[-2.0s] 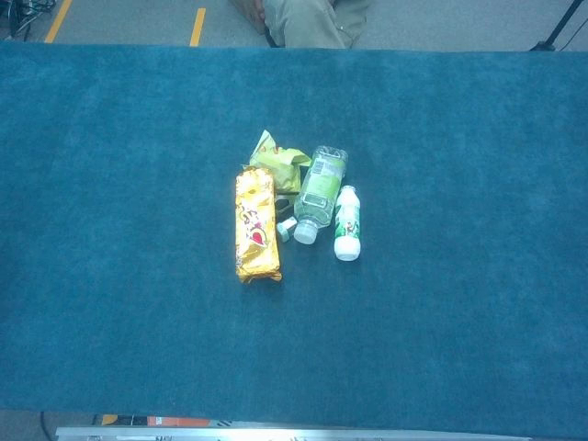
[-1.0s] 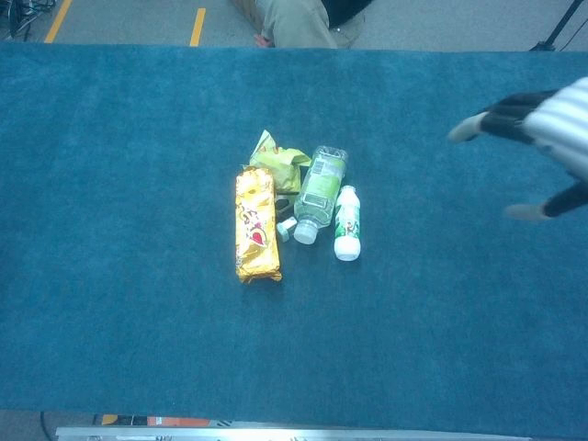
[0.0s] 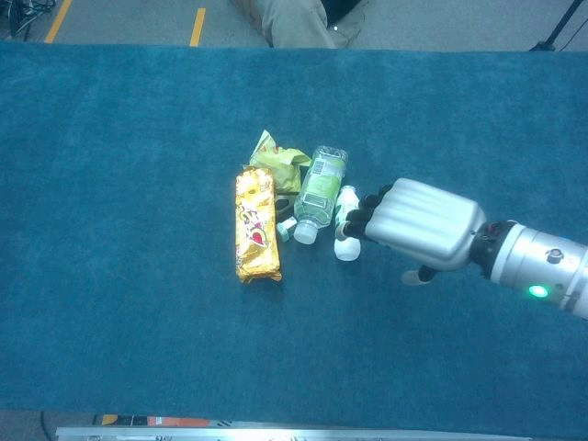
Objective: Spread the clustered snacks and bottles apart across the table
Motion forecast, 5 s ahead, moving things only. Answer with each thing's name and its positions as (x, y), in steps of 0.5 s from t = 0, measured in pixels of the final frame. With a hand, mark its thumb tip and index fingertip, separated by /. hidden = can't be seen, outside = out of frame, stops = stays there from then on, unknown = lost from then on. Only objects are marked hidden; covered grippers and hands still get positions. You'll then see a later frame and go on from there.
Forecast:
small white drink bottle: (347, 223) (346, 223) (346, 222) (373, 216) (375, 216) (375, 216) (381, 214) (391, 205) (409, 175) (410, 163) (398, 168)
right robot hand: (403, 277)/(339, 236) (388, 281)/(325, 242) (383, 277)/(322, 241) (425, 270)/(365, 229) (422, 253)/(362, 213) (409, 253)/(347, 226) (405, 248)/(345, 221) (408, 237)/(369, 216) (423, 208)/(392, 184) (435, 184)/(394, 151) (421, 182)/(362, 136)

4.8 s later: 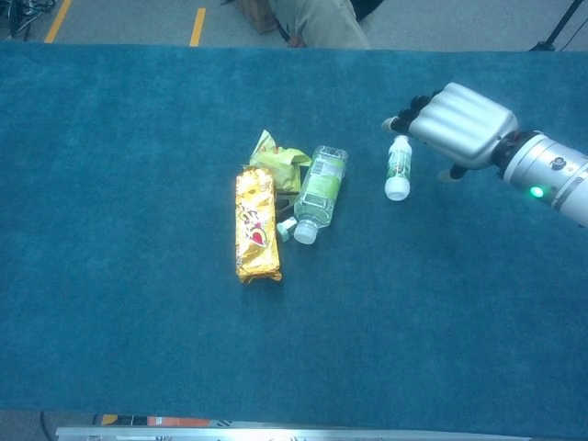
clear bottle with green label: (320, 192) (320, 192) (320, 192) (320, 192) (323, 193) (329, 190) (348, 167) (409, 149) (453, 172) (472, 195) (472, 192)
right robot hand: (439, 175)/(384, 128) (393, 192)/(328, 150) (359, 204)/(290, 169) (346, 209)/(284, 181) (342, 211)/(289, 187) (341, 208)/(296, 183) (357, 189)/(312, 157) (417, 175)/(372, 136) (465, 195)/(417, 160) (484, 219)/(438, 186) (484, 206)/(424, 154)

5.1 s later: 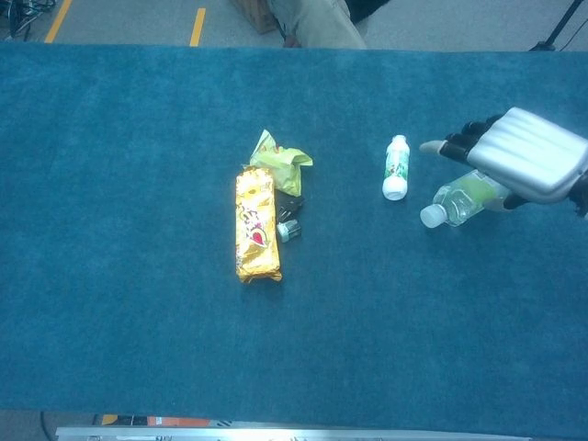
golden biscuit pack: (256, 224) (256, 224) (256, 224) (256, 224) (256, 224) (256, 224) (256, 224) (256, 224) (258, 225) (249, 230) (218, 228)
left robot hand: outside outside (28, 211)/(59, 149) (114, 253)/(163, 208) (166, 255)/(228, 210) (196, 263)/(263, 226) (218, 268)/(288, 239) (217, 270)/(284, 240) (218, 273)/(283, 245) (226, 272)/(266, 248) (198, 270)/(235, 248)
right robot hand: (484, 204)/(422, 148) (476, 183)/(413, 107) (554, 165)/(501, 76) (568, 165)/(521, 74) (569, 171)/(523, 81) (568, 174)/(524, 86) (570, 175)/(528, 89) (575, 175)/(533, 88) (577, 175)/(537, 88) (575, 175)/(536, 86) (568, 171)/(528, 83)

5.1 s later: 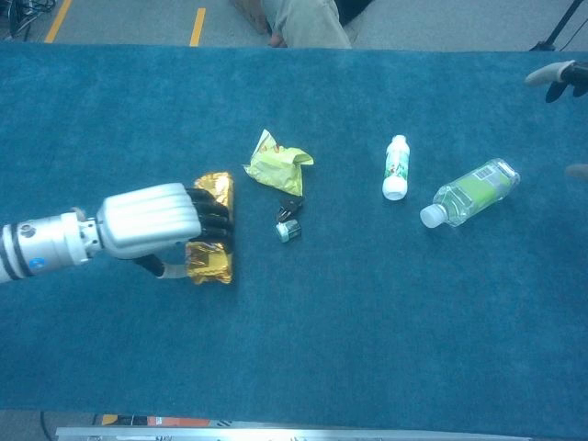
golden biscuit pack: (211, 228) (164, 232) (140, 238) stops
yellow-green snack bag: (277, 165) (277, 165) (277, 165) (277, 165) (277, 165) (277, 165) (277, 165) (276, 168) (271, 175) (250, 177) (209, 163)
left robot hand: (192, 270)/(229, 248) (144, 273)/(190, 246) (115, 277)/(182, 238) (115, 216)/(172, 155) (164, 186)/(220, 123) (217, 178)/(267, 121) (242, 175)/(287, 123) (257, 180)/(294, 139) (263, 189)/(289, 162) (250, 186)/(266, 164) (208, 173)/(222, 149)
right robot hand: (567, 170)/(526, 82) (556, 172)/(514, 83) (552, 173)/(510, 83) (556, 174)/(514, 82) (550, 176)/(509, 82) (548, 176)/(506, 84) (542, 175)/(501, 84) (542, 175)/(502, 85) (546, 173)/(507, 82) (547, 171)/(510, 79) (544, 170)/(507, 77)

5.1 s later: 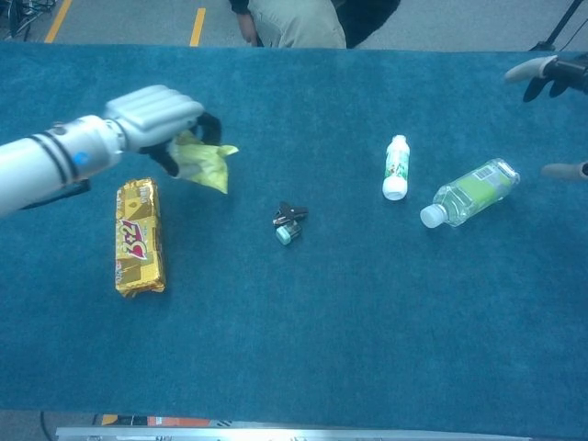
yellow-green snack bag: (200, 161) (127, 182) (126, 186) stops
left robot hand: (199, 170)/(213, 146) (124, 190)/(140, 165) (101, 190)/(144, 130) (42, 160)/(76, 81) outside outside outside outside outside outside outside
right robot hand: (543, 170)/(506, 77) (538, 175)/(500, 84) (537, 176)/(495, 84) (453, 195)/(398, 116) (374, 222)/(306, 159) (321, 253)/(251, 200) (320, 268)/(253, 220) (319, 265)/(257, 220) (315, 258)/(258, 215) (309, 247)/(259, 212) (298, 246)/(256, 219)

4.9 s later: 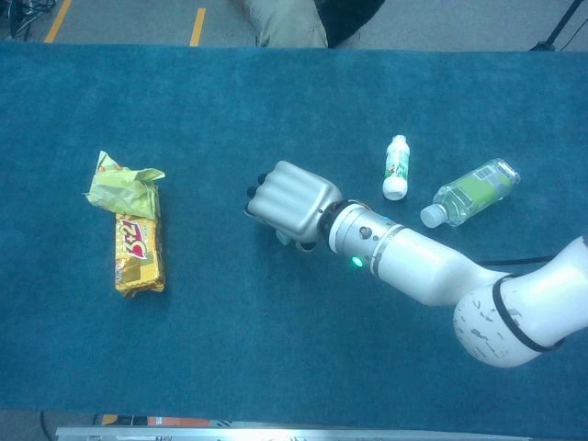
small mint-capped clear container: (288, 232) (288, 232) (288, 232) (295, 238) (314, 252) (319, 275) (314, 282) stops
right robot hand: (299, 246)/(254, 218) (295, 243)/(266, 224) (295, 244)/(275, 227) (303, 249)/(282, 233) (324, 263)/(300, 245) (331, 273)/(297, 249) (328, 244)/(271, 206) (311, 226)/(262, 180) (294, 232)/(257, 200) (291, 230)/(269, 210) (293, 231)/(275, 213)

